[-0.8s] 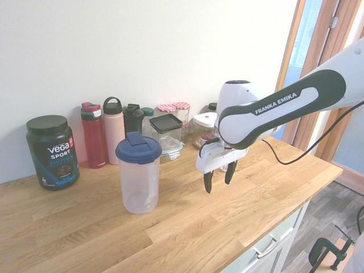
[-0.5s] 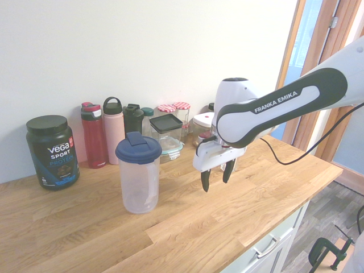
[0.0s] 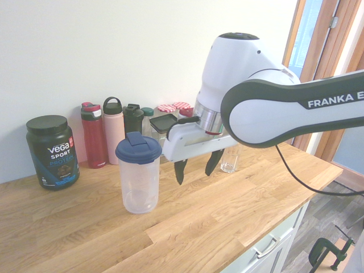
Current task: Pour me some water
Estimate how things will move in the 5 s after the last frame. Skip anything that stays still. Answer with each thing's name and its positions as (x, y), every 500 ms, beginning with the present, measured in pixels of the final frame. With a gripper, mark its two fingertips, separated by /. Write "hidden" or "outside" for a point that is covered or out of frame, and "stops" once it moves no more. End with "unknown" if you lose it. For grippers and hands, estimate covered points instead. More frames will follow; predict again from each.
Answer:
clear pitcher with blue lid: (139, 173) (139, 173) (138, 174) (137, 175) (137, 174) (156, 165) (205, 144) (234, 138) (263, 133) (273, 126) (270, 124)
robot gripper: (180, 185)/(208, 176) (146, 189)/(175, 179) (143, 190)/(166, 181) (143, 190)/(159, 183) (143, 188)/(154, 182) (165, 172)/(174, 167) (220, 146)/(226, 143) (250, 138)/(254, 135) (280, 130)/(281, 127) (291, 120)/(290, 116) (283, 117)/(282, 114)

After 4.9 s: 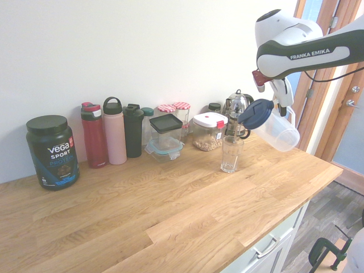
clear pitcher with blue lid: (270, 124) (271, 125) (265, 120) (263, 118) (268, 124) (273, 129) (262, 134) (219, 146) (175, 159) (140, 170) (139, 176)
robot gripper: (283, 117)/(282, 114) (283, 117)/(282, 114) (279, 114)/(278, 111) (277, 114)/(278, 111) (281, 123)/(283, 120) (284, 131)/(289, 128) (275, 139)/(281, 136) (233, 154)/(240, 151) (188, 168)/(196, 164) (154, 177)/(162, 173) (153, 183)/(161, 179)

